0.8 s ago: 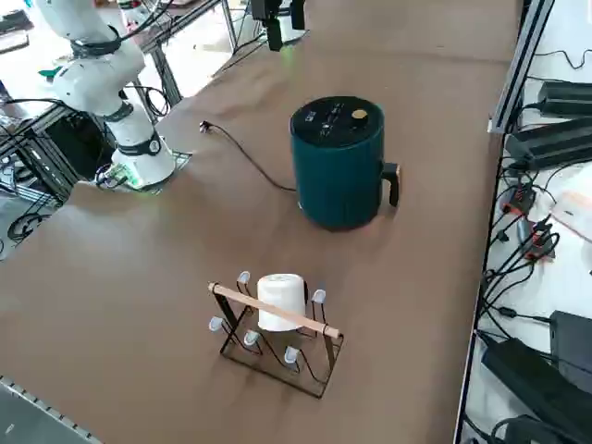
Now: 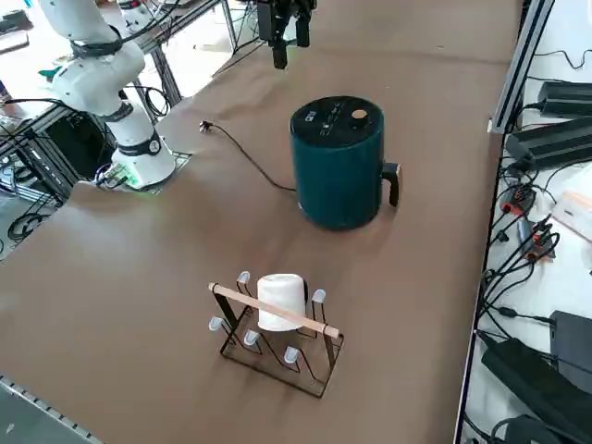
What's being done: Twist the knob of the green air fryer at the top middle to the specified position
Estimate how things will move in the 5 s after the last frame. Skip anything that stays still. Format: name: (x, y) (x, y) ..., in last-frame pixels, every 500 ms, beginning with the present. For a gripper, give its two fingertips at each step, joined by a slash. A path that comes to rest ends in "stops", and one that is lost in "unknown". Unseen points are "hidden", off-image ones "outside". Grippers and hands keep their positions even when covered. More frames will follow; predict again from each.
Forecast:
gripper: (281, 69)/(304, 48) (288, 75)/(310, 54) (329, 106)/(346, 83) (351, 124)/(365, 100) (355, 128)/(368, 105) (358, 128)/(367, 111) (358, 128)/(366, 113) (356, 128)/(364, 113) (356, 127)/(362, 115) stops

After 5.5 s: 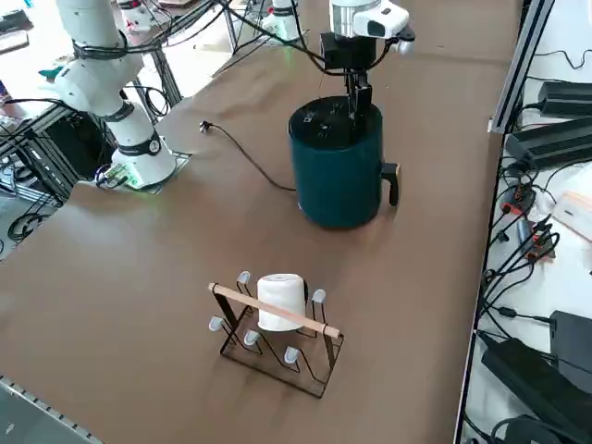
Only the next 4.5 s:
gripper: (359, 128)/(355, 117) (361, 127)/(353, 118) (363, 127)/(352, 119) (363, 127)/(351, 119) (366, 128)/(345, 115) (369, 120)/(348, 104) (352, 84)/(348, 66) (318, 58)/(333, 40) (293, 57)/(315, 35) (290, 58)/(314, 35)

